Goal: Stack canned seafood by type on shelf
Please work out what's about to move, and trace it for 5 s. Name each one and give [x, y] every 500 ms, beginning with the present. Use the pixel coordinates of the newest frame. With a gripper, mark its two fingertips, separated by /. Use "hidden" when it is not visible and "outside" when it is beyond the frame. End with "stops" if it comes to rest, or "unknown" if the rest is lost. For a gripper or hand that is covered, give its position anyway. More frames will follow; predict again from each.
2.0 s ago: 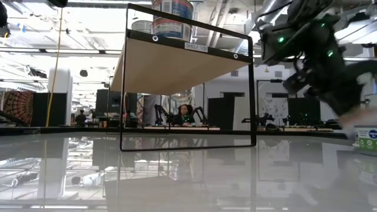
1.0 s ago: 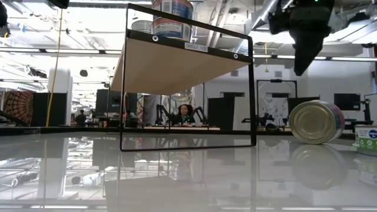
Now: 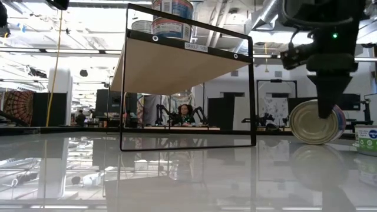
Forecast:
blue and red seafood can: [318, 122] [307, 97] [256, 19] hidden hidden hidden hidden hidden hidden hidden hidden
robot's right gripper: [323, 117]/[324, 113] [322, 114]/[323, 110] [266, 20]/[267, 17] outside outside [180, 2]/outside [180, 6]/outside [182, 9]/outside [188, 14]/outside [190, 15]/outside [187, 7]/outside

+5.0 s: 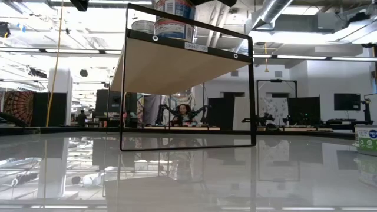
green seafood can: [371, 140] [371, 140] [371, 140] [371, 140] [371, 140] [371, 140] [371, 140] [369, 136] [360, 120] [358, 120] [352, 120]
robot's right gripper: [187, 7]/outside [195, 10]/outside [195, 10]/outside [198, 12]/outside outside [334, 77]/[314, 82] outside/[360, 124] [373, 139]/[370, 138] [327, 120]/[325, 120] [336, 63]/[325, 75] outside/[346, 97]

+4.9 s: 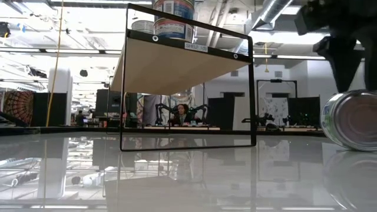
green seafood can: [353, 120] [349, 120] [318, 91] [253, 32] [210, 6] hidden hidden hidden hidden hidden hidden
robot's left gripper: outside outside outside outside [106, 7]/outside [109, 6]/[110, 1] outside outside outside outside [140, 5]/[139, 12]
robot's right gripper: [373, 91]/[343, 92] [371, 116]/[347, 111] [331, 92]/[323, 86] [258, 38]/[258, 31] [208, 2]/outside outside outside outside outside outside outside

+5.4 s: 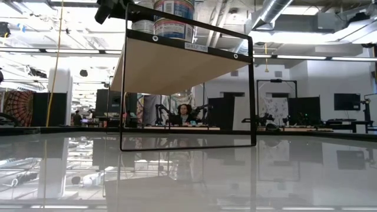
green seafood can: [144, 9] [143, 8] [142, 7] [142, 11] [142, 14] [143, 15] [143, 16] stops
robot's left gripper: [139, 12]/[138, 19] [138, 12]/[135, 22] [136, 9]/[132, 20] [136, 11]/[132, 22] [137, 15]/[132, 26] [139, 17]/[134, 29] [138, 19]/[132, 31] [137, 13]/[130, 25] [136, 16]/[128, 28] [133, 2]/[128, 15] outside
robot's right gripper: outside outside outside outside outside outside outside outside outside outside [255, 2]/[250, 14]

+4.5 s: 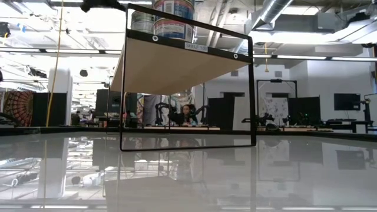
robot's left gripper: [133, 2]/[128, 15] outside outside outside outside outside outside outside outside outside outside
robot's right gripper: outside [255, 2]/[250, 14] outside/[372, 87] outside outside outside [374, 73]/[360, 78] outside outside outside [313, 8]/[299, 8]

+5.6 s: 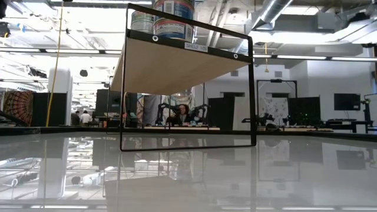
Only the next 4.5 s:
robot's right gripper: outside outside outside outside outside outside outside outside outside/[259, 9] outside

